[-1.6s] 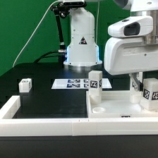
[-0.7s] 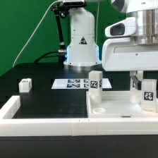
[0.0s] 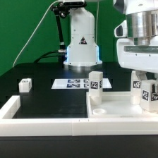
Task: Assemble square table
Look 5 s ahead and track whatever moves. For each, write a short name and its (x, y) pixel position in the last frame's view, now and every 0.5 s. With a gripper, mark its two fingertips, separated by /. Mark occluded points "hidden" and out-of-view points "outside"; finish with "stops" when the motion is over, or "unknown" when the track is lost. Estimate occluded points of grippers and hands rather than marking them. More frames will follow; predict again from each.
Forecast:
gripper: (147, 89)/(156, 92) (143, 88)/outside (135, 92)/outside (136, 93)/outside (144, 93)/(156, 91) (143, 92)/(157, 92) (145, 91)/(157, 94) (148, 91)/(157, 94) (142, 90)/outside (138, 91)/outside (139, 92)/outside

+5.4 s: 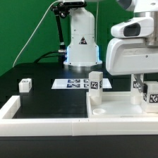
gripper: (146, 92)/outside (145, 92)/outside (145, 92)/(157, 94) (146, 91)/(154, 95) (142, 90)/outside (136, 91)/outside (135, 93)/outside (142, 93)/(156, 92) (142, 93)/(156, 92) (145, 92)/(157, 94) (146, 92)/(154, 95)

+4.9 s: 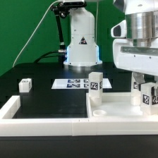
white table leg: (150, 100) (151, 100) (151, 100) (151, 100) (151, 100) (150, 100) (147, 100) stops
white square tabletop: (123, 107) (124, 107) (124, 107) (124, 107) (124, 107) (122, 107) (120, 105) stops
gripper: (145, 92)/(154, 95) (146, 92)/(154, 95) (138, 91)/outside (135, 94)/outside (136, 95)/outside (143, 94)/(157, 93) (141, 93)/(155, 94) (136, 87)/(156, 89) (101, 70)/(131, 68) (69, 75)/(96, 75) (65, 75)/(92, 75)

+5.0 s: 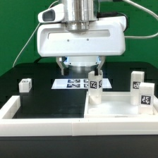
gripper: (65, 75)/(92, 75) (36, 77)/(59, 78) (16, 76)/(38, 78) (9, 79)/(31, 81) outside/(22, 79) (3, 81)/(25, 81) (7, 83)/(28, 82) (12, 84)/(33, 83) (14, 82)/(33, 80) (14, 84)/(34, 82) (14, 86)/(33, 86)

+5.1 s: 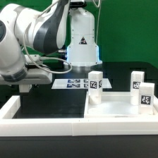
white table leg: (25, 85) (25, 85) (25, 85) (25, 85) (25, 76) (28, 71) (34, 69) (40, 69) (46, 71) (50, 73) (52, 74)
gripper: (15, 86)/(33, 86) (16, 86)/(35, 86) (21, 86)/(29, 86) (21, 86)/(29, 86) (21, 72)/(30, 71) (23, 79)/(32, 78) (30, 70)/(40, 69) (23, 71)/(33, 71) (36, 70)/(46, 70) (43, 72)/(55, 72) (49, 75)/(61, 75)

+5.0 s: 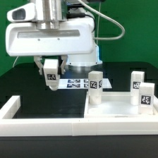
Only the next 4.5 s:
white table leg: (52, 74) (74, 75) (69, 75) (71, 77) (71, 78) (72, 81) (79, 85) (89, 86) (90, 88) (91, 90)
gripper: (49, 75)/(61, 75) (68, 75)/(80, 75) (60, 74)/(73, 75) (66, 76)/(79, 77) (65, 77)/(78, 77) (64, 78)/(77, 78) (71, 85)/(85, 83) (81, 85)/(94, 83) (79, 85)/(92, 84) (83, 86)/(96, 86)

